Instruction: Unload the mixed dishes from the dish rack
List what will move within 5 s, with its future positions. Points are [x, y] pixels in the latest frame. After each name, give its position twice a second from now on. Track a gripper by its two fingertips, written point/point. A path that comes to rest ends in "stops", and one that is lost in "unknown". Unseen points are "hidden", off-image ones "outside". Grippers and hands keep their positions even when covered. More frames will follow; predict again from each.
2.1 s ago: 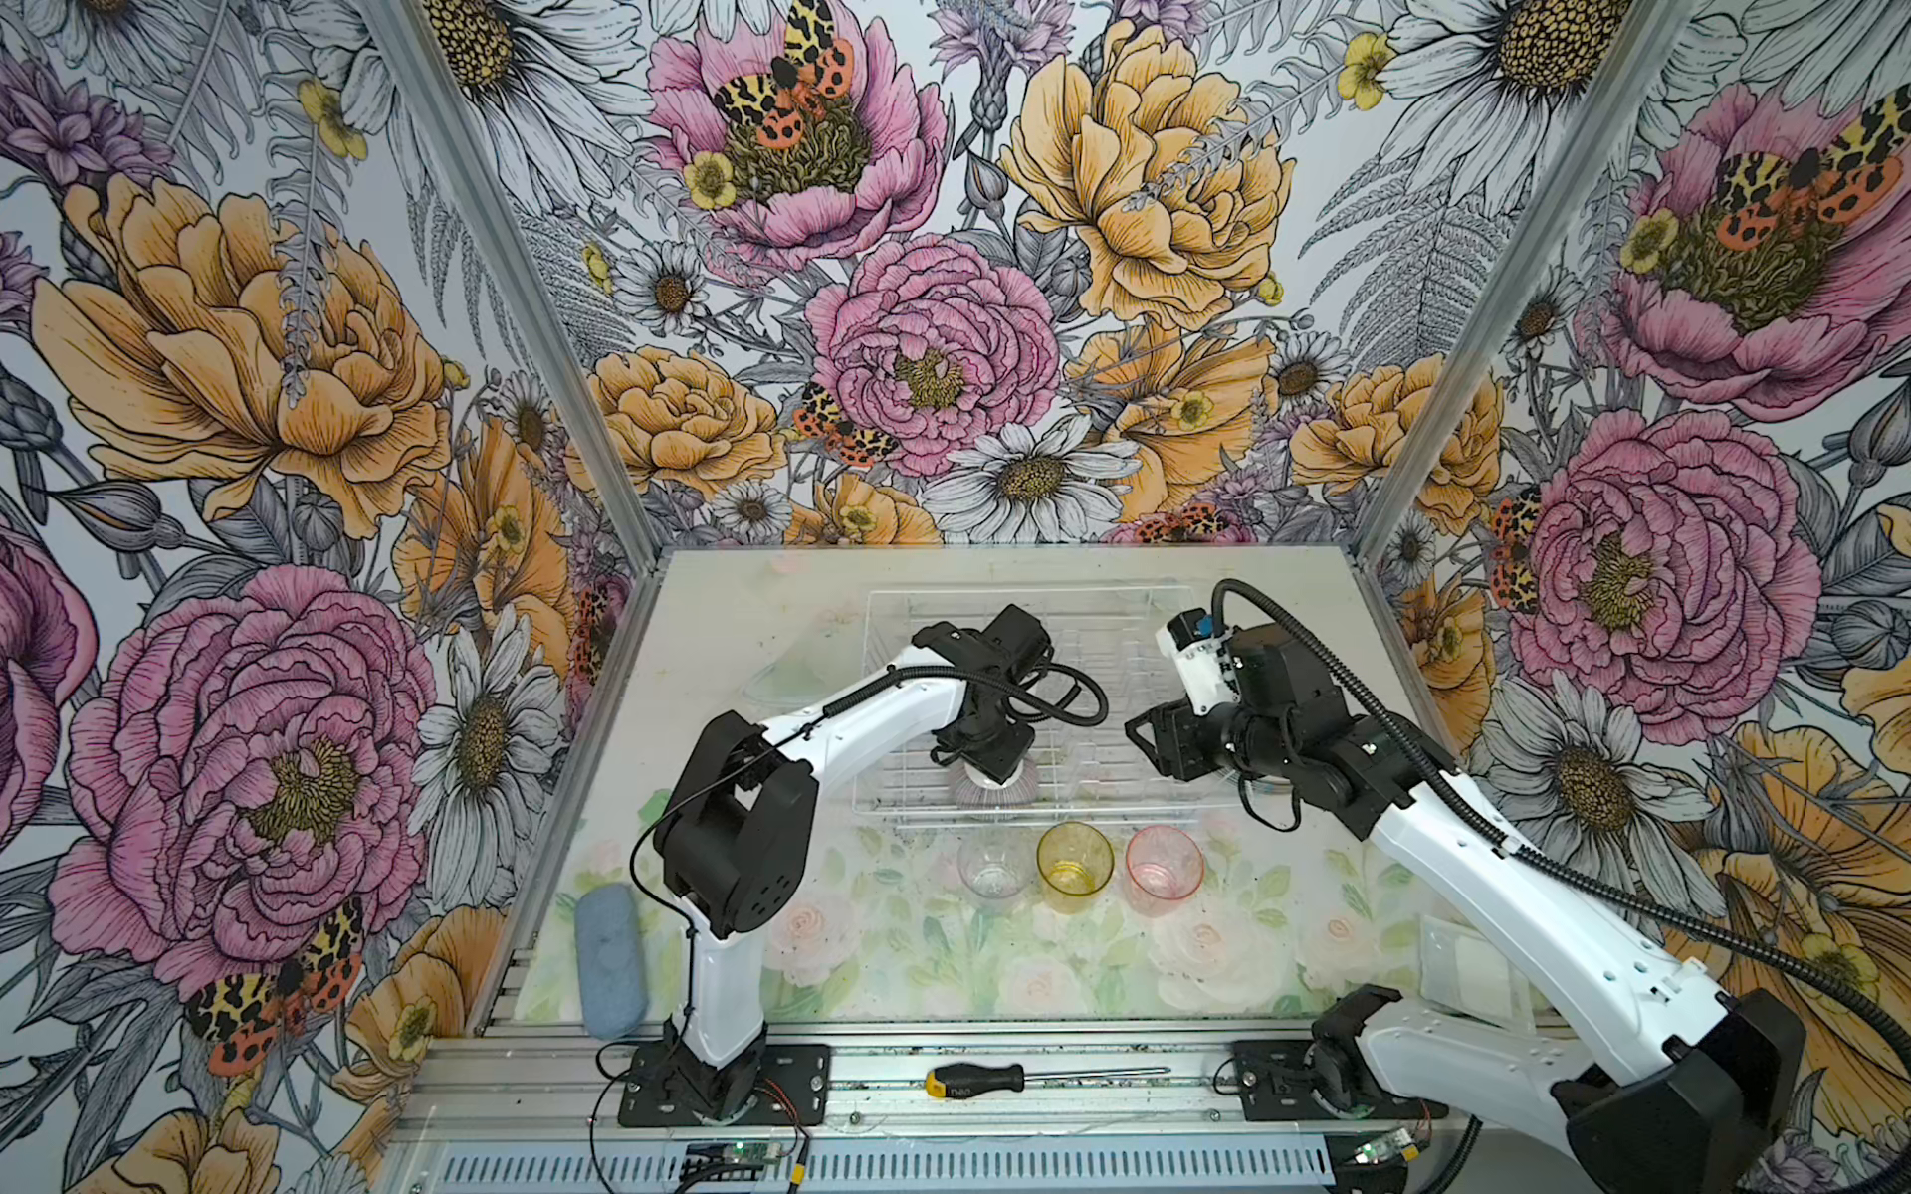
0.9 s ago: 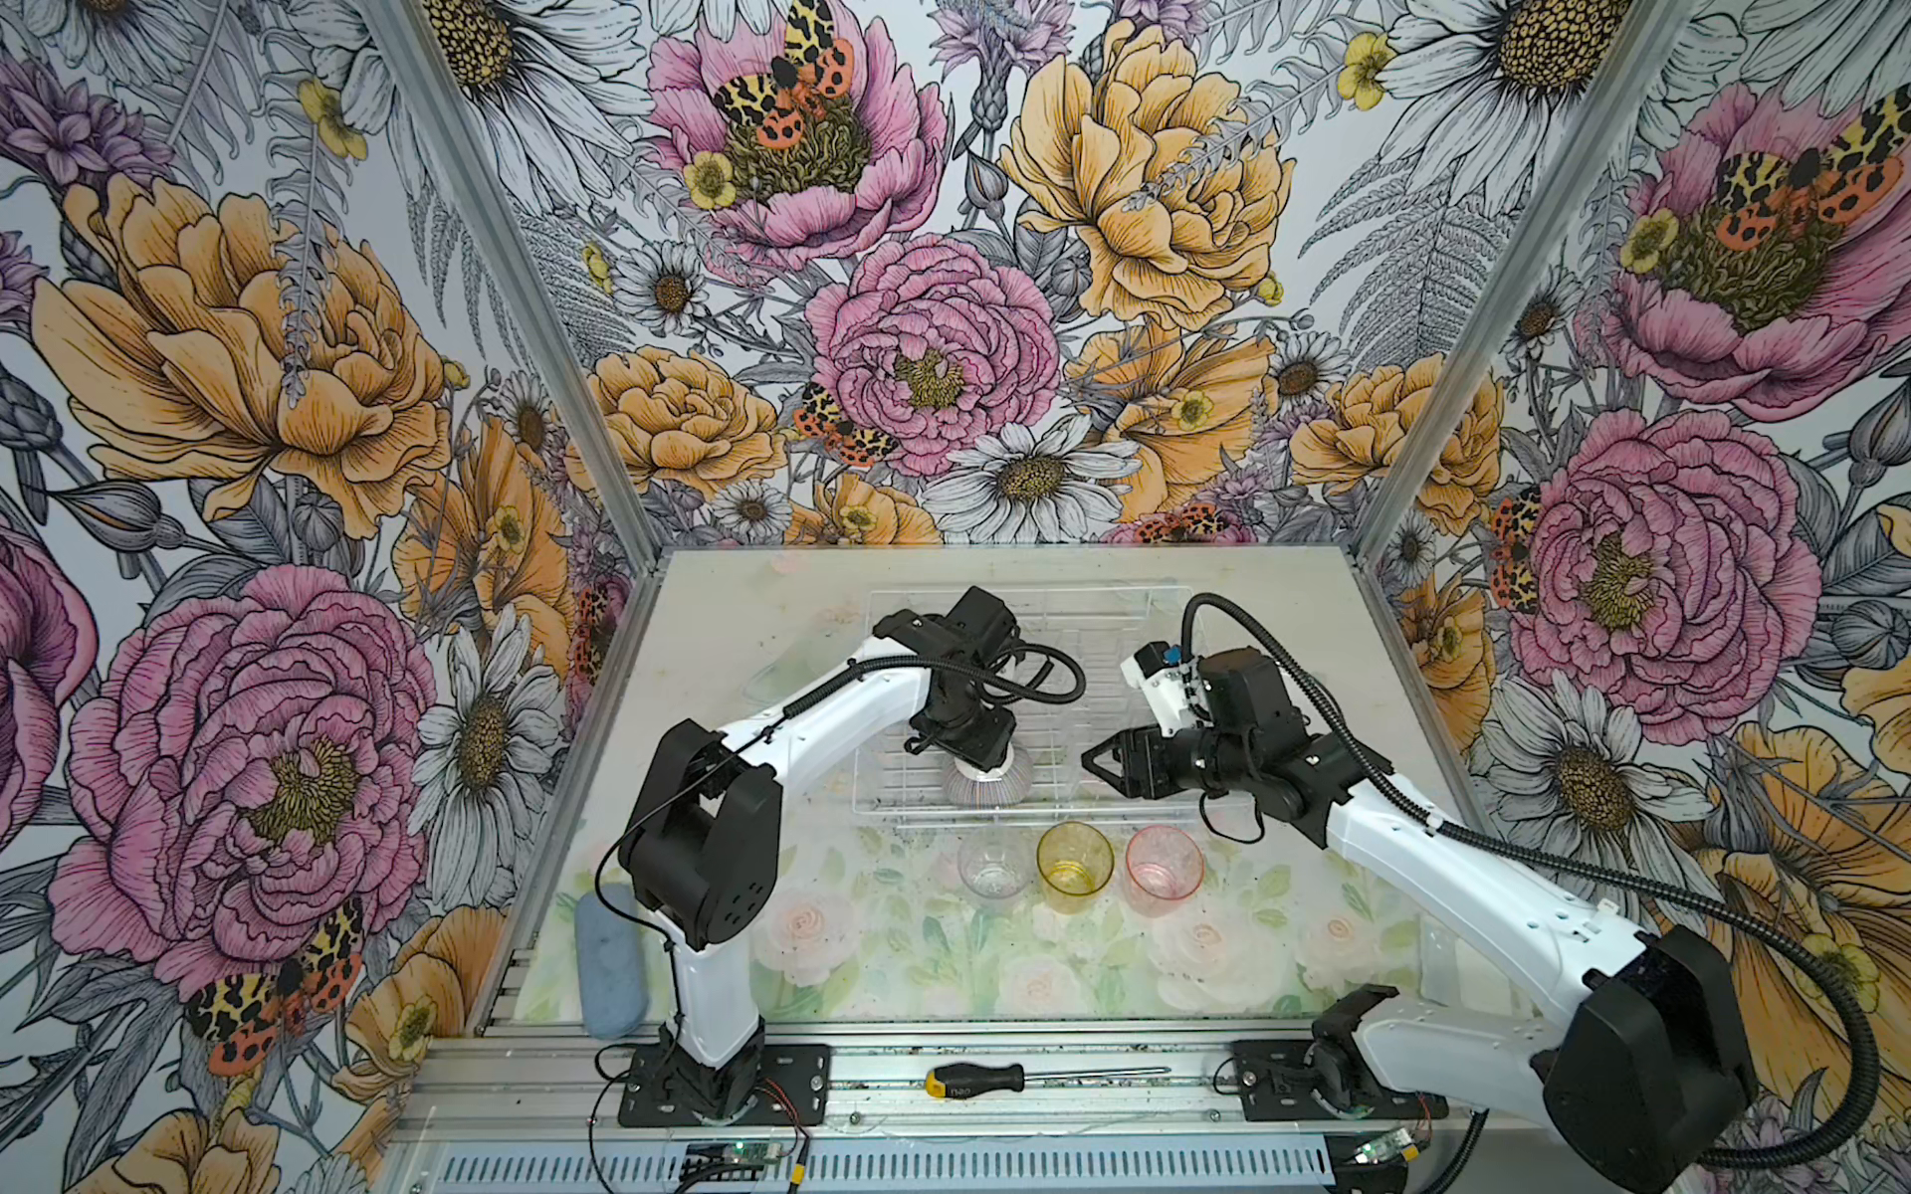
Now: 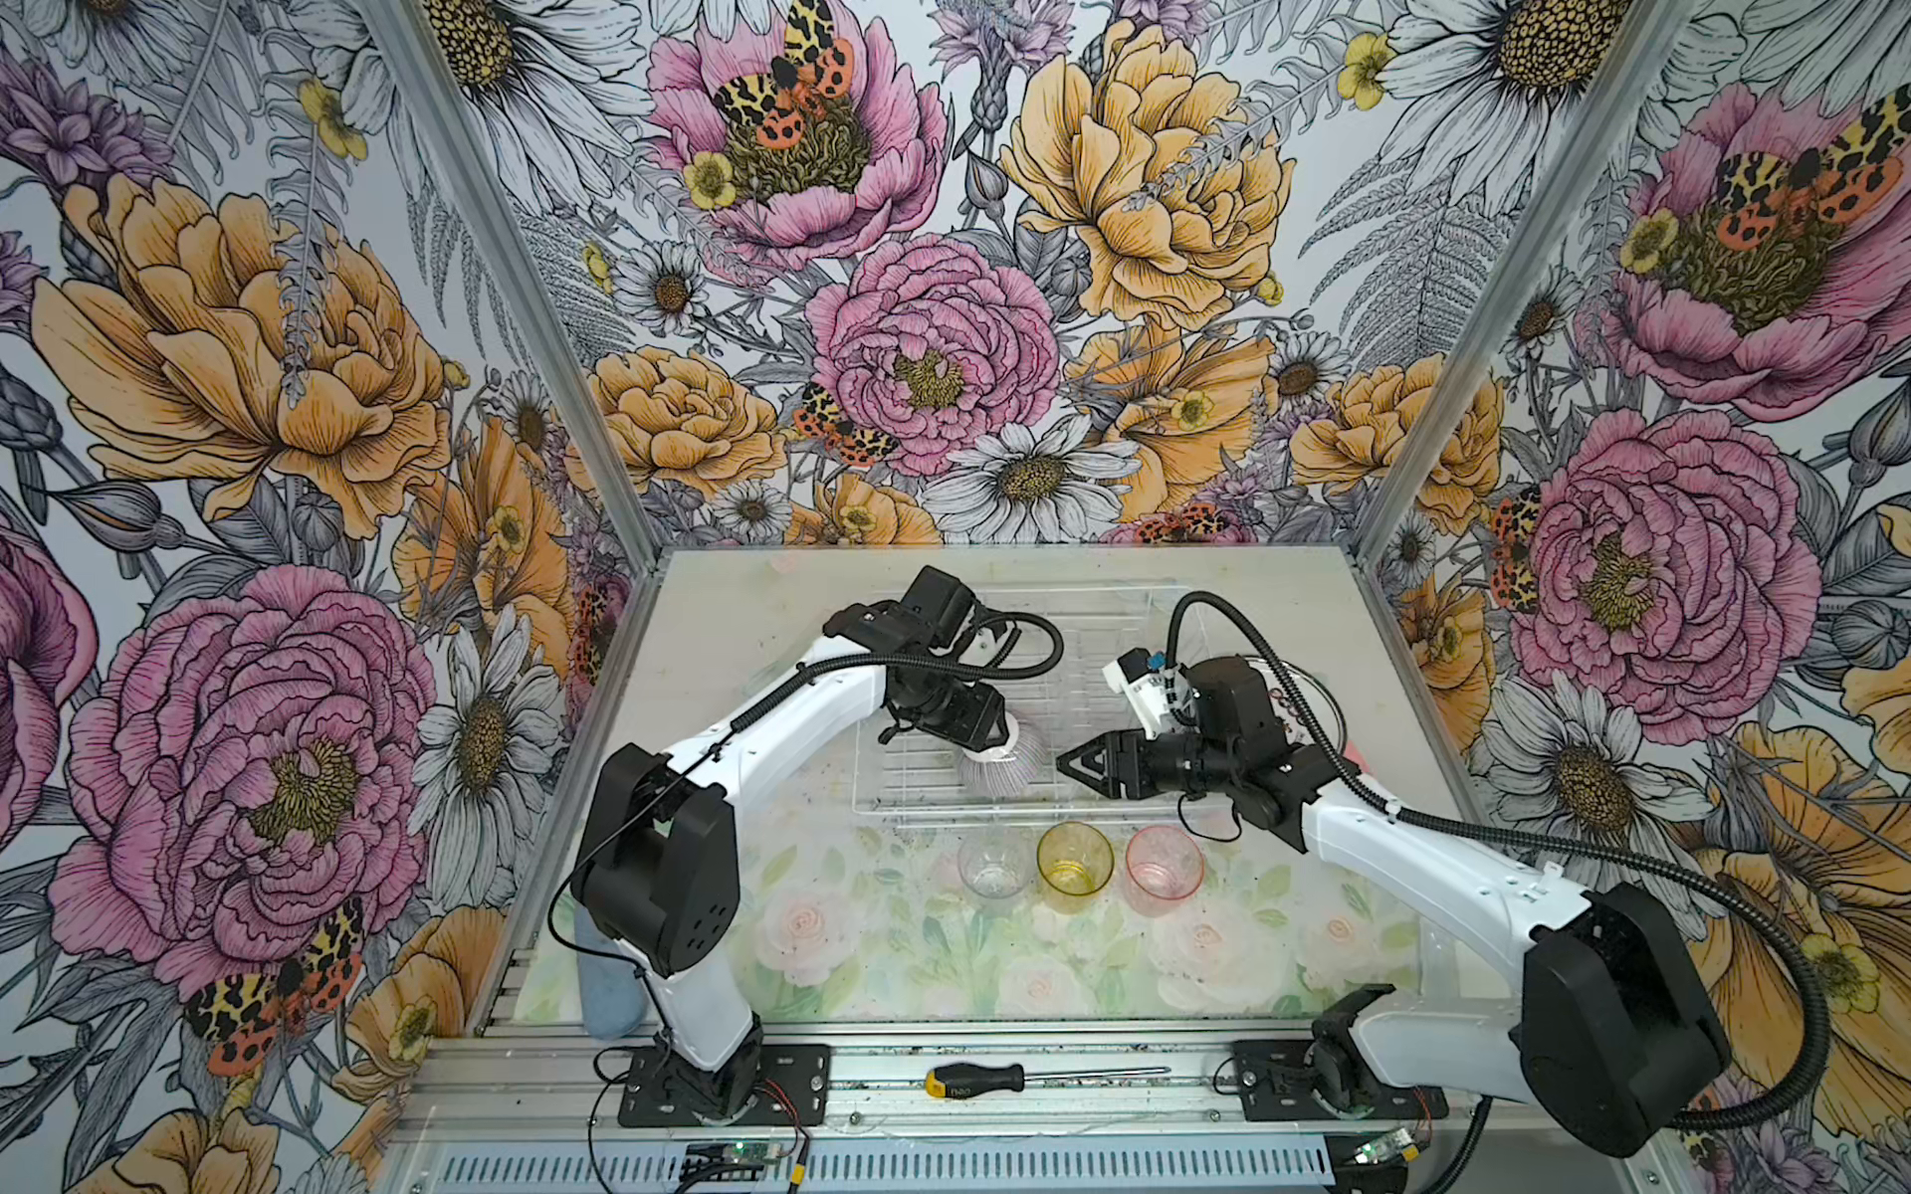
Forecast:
purple ribbed bowl: [1006, 749] [1015, 737] [1024, 731] [1032, 726] [1040, 722] [1046, 719] [1049, 719] [1039, 731] [1007, 759] [976, 788] hidden
robot's left gripper: [970, 727]/[1002, 739] [974, 715]/[1005, 725] [983, 711]/[1013, 718] [998, 702]/[1025, 708] [1008, 701]/[1033, 705] [1009, 697]/[1033, 701] [1008, 692]/[1032, 696] [949, 670]/[990, 676] [894, 659]/[943, 662] [869, 658]/[920, 657] [851, 654]/[902, 651]
robot's right gripper: [1059, 763]/[1082, 759] [1052, 763]/[1073, 760] [1049, 762]/[1066, 760] [1044, 745]/[1059, 742] [1042, 724]/[1051, 722] [1040, 712]/[1042, 711] [1037, 713]/[1038, 714] [1042, 715]/[1044, 715] [1033, 743]/[1037, 741] [960, 817]/[965, 809] [899, 945]/[899, 935]

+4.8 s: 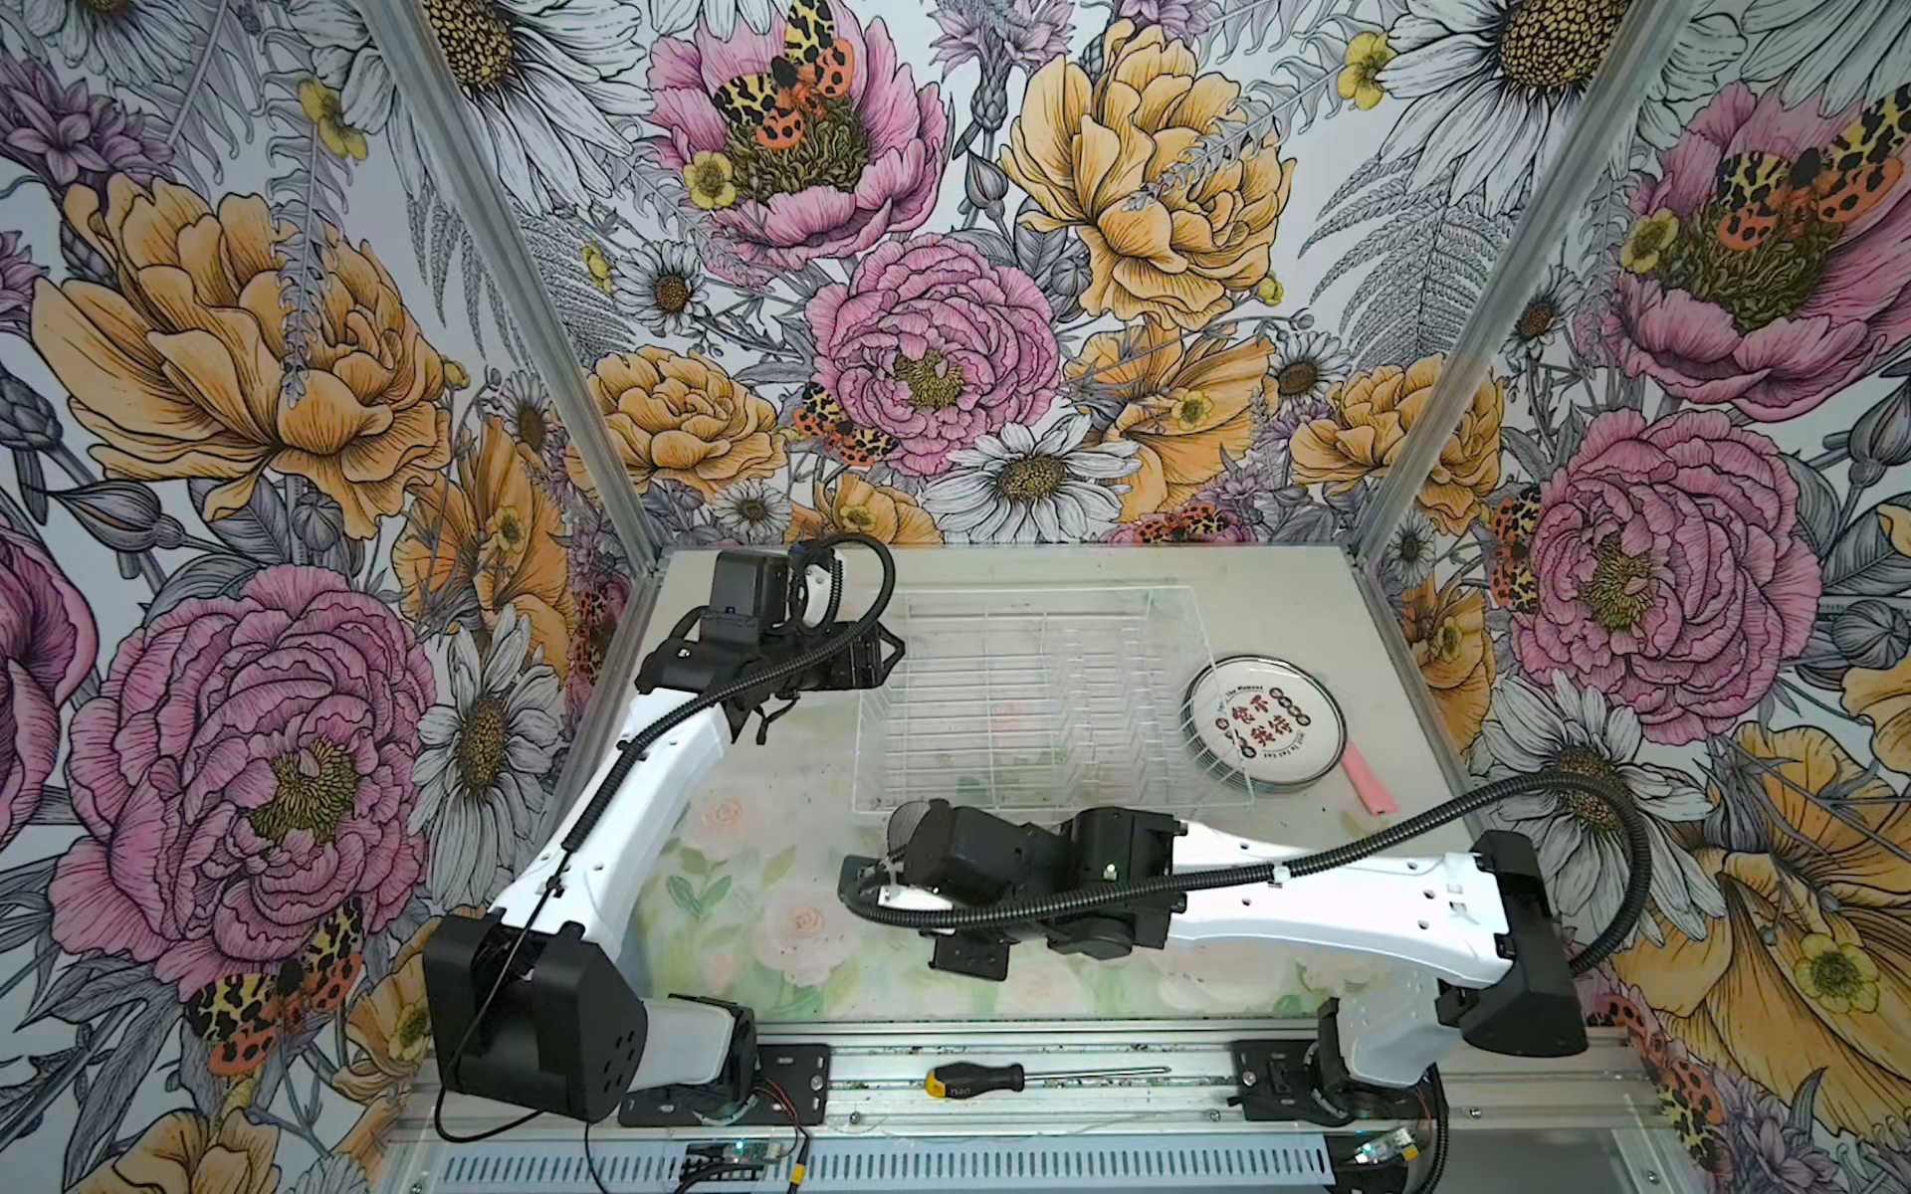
robot's left gripper: [851, 653]/[902, 650] [847, 647]/[899, 644] [845, 647]/[897, 642] [844, 642]/[895, 638] [846, 640]/[897, 636] [847, 641]/[898, 637] [847, 641]/[899, 637] [847, 642]/[899, 637] [846, 642]/[899, 637] [842, 641]/[894, 636] [805, 651]/[861, 641]
robot's right gripper: [921, 913]/[923, 904] [888, 966]/[888, 956] [902, 953]/[901, 944] [915, 940]/[914, 932] [923, 932]/[922, 924] [916, 921]/[914, 914] [919, 919]/[917, 911] [923, 923]/[916, 896] [916, 924]/[909, 888] [901, 904]/[900, 862] [1031, 770]/[1059, 723]

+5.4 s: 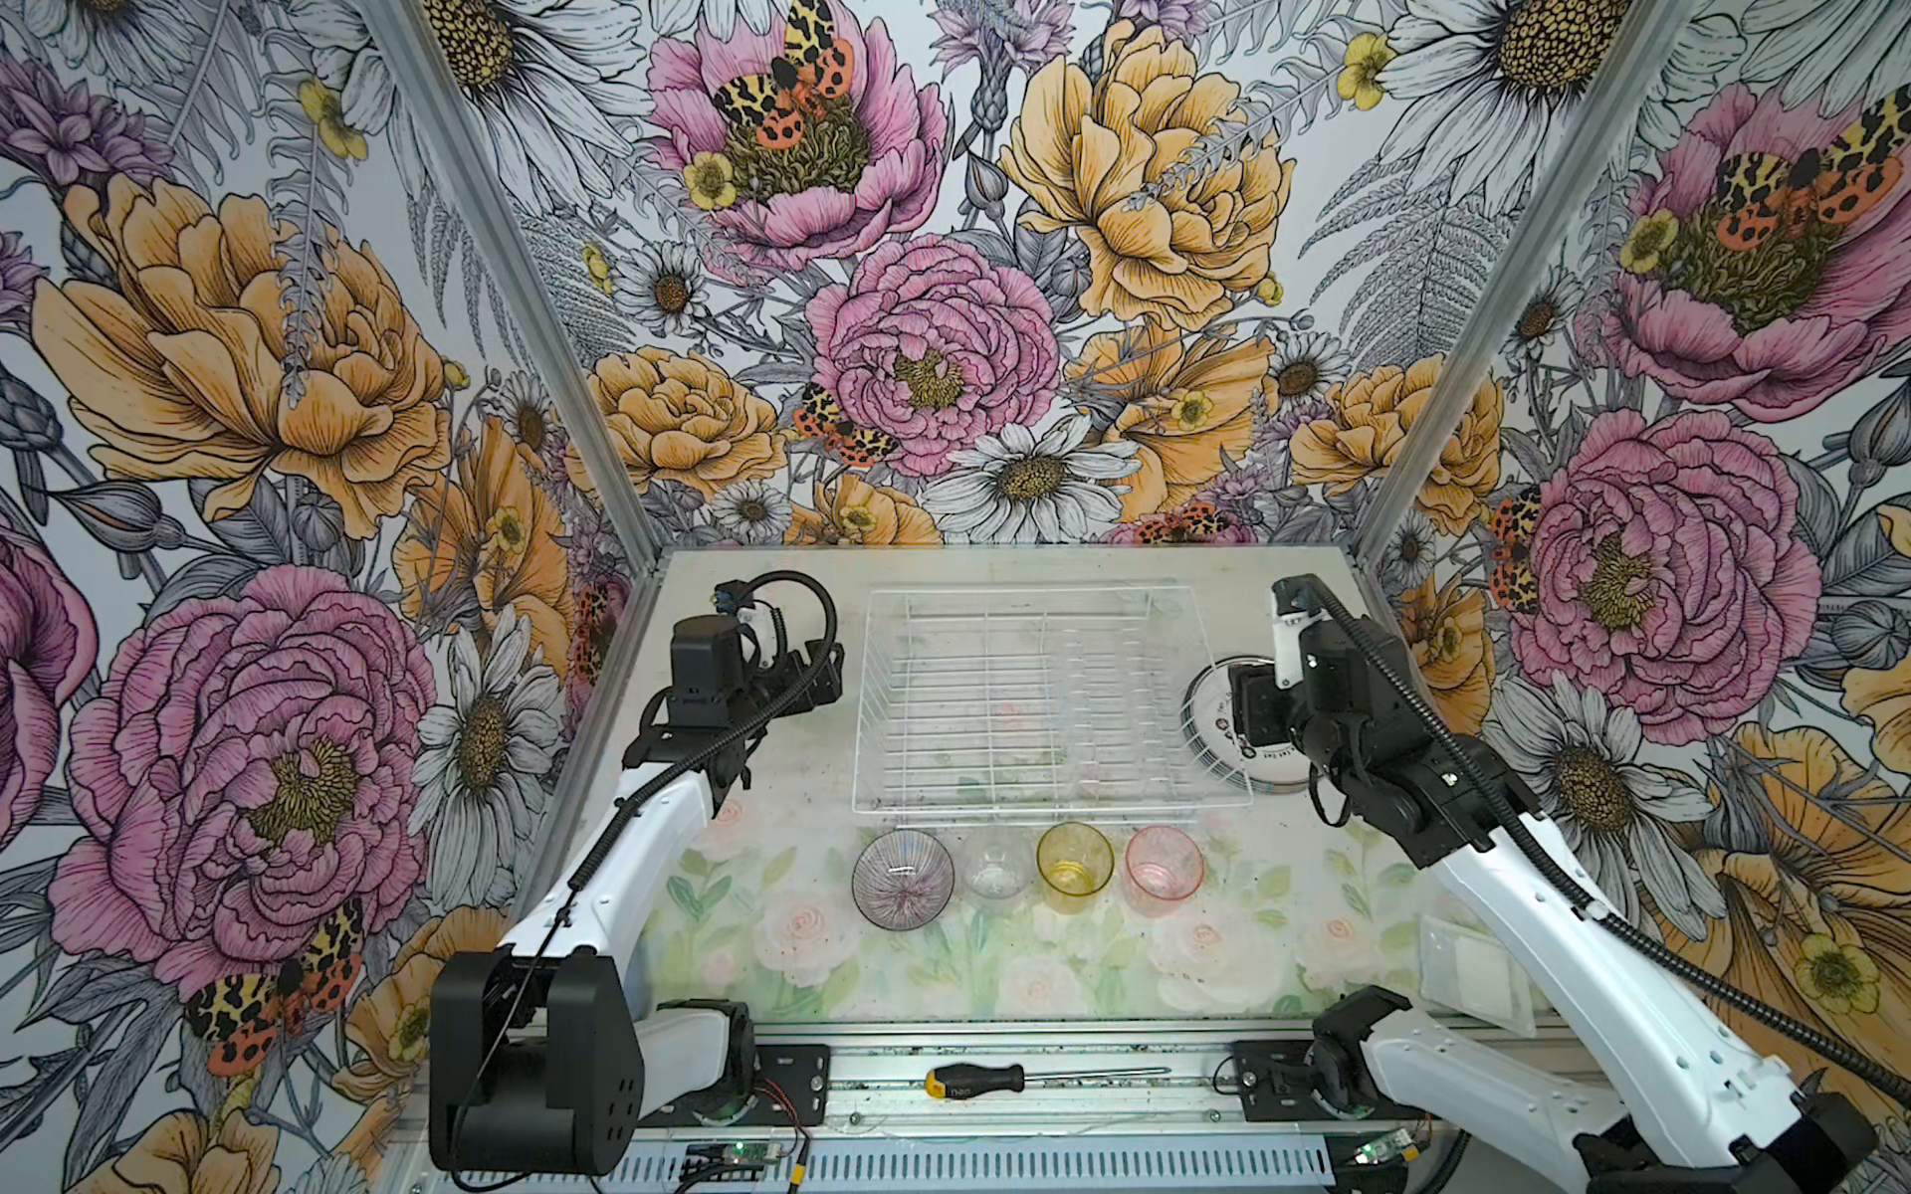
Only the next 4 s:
robot's left gripper: [773, 665]/[840, 651] [731, 689]/[805, 677] [734, 698]/[807, 694] stops
robot's right gripper: [1227, 671]/[1288, 661] [1299, 696]/[1358, 709] [1312, 701]/[1367, 719] [1321, 716]/[1375, 738] [1307, 702]/[1362, 722] [1267, 697]/[1343, 713] stops

